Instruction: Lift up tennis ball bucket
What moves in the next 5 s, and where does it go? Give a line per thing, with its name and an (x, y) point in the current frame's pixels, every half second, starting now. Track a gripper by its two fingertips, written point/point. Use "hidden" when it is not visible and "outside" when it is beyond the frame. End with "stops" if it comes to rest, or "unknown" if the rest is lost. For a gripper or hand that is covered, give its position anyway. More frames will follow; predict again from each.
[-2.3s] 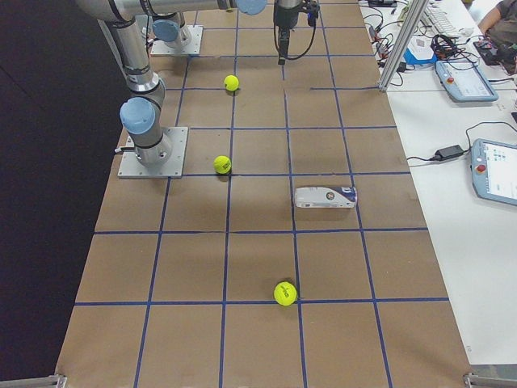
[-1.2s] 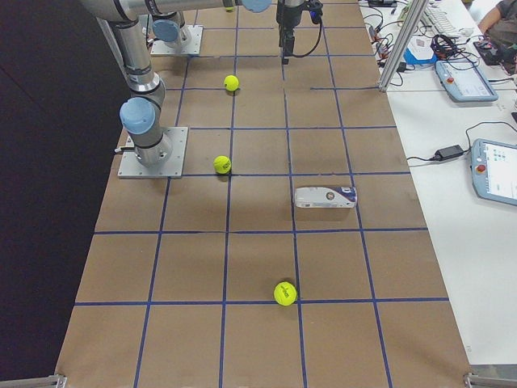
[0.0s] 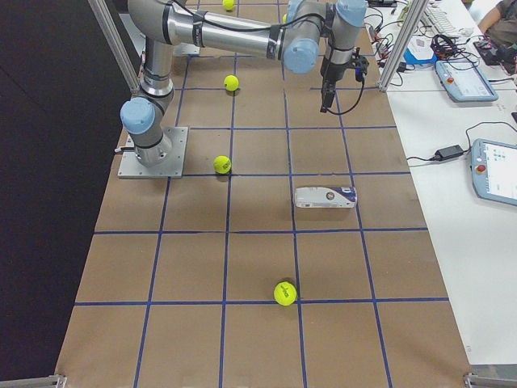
clear tennis ball can: (326, 197) (326, 197) (326, 197) (326, 197) (326, 197) (325, 196) (325, 192) (325, 161) (317, 122) (307, 85) (299, 80)
robot's right gripper: (323, 93)/(323, 110) (338, 138)/(335, 157) (338, 165)/(334, 183) (337, 175)/(335, 193) (335, 179)/(334, 197) (333, 185)/(333, 203) (330, 189)/(330, 202) (332, 161)/(335, 169) (322, 113)/(327, 117) (305, 73)/(311, 74) (285, 65)/(291, 65)

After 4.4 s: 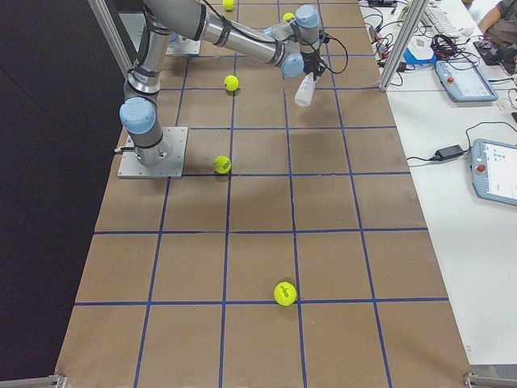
clear tennis ball can: (308, 86) (300, 81) (293, 76) (286, 71) (283, 70) (281, 70) (277, 70) (271, 70) (272, 70) (274, 71) (277, 71)
robot's left gripper: outside outside outside outside outside outside (277, 15)/(277, 20) (285, 33)/(282, 35) (282, 45)/(281, 42) (277, 56)/(277, 51) (276, 58)/(277, 53)
robot's right gripper: (309, 77)/(315, 79) (286, 64)/(293, 64) (281, 63)/(290, 63) (277, 59)/(295, 59) (284, 58)/(303, 63) (290, 61)/(307, 73) (296, 51)/(312, 66) (276, 34)/(287, 52) (273, 37)/(278, 56) (281, 44)/(285, 63) (281, 45)/(286, 64)

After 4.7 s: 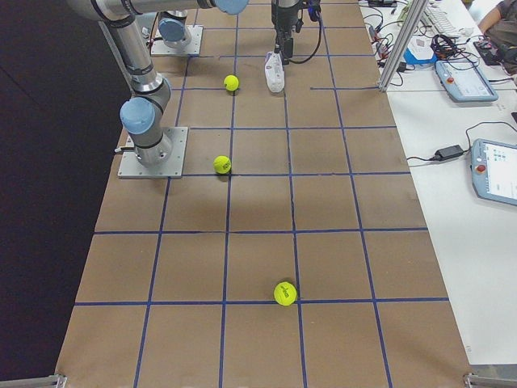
clear tennis ball can: (275, 72) (278, 69) (282, 67) (287, 63) (298, 54) (309, 46) (317, 41) (316, 47) (315, 53) stops
robot's left gripper: (276, 57)/(276, 53) (277, 57)/(277, 54) (279, 54)/(279, 53) (290, 37)/(291, 36) (304, 16)/(304, 15) (312, 17)/(312, 18) (319, 26)/(319, 26) (319, 35)/(318, 36) (318, 42)/(318, 43) (317, 43)/(316, 47) (320, 35)/(314, 48)

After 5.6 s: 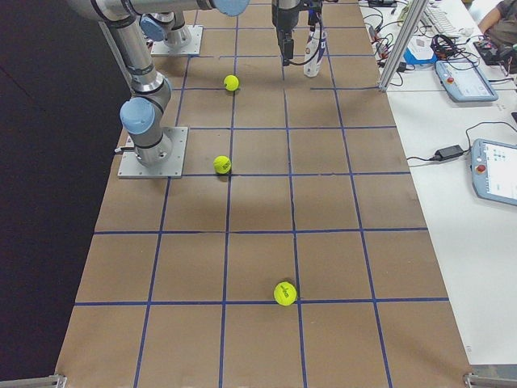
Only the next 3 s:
robot's left gripper: (318, 17)/(313, 31) outside/(307, 6) outside outside stops

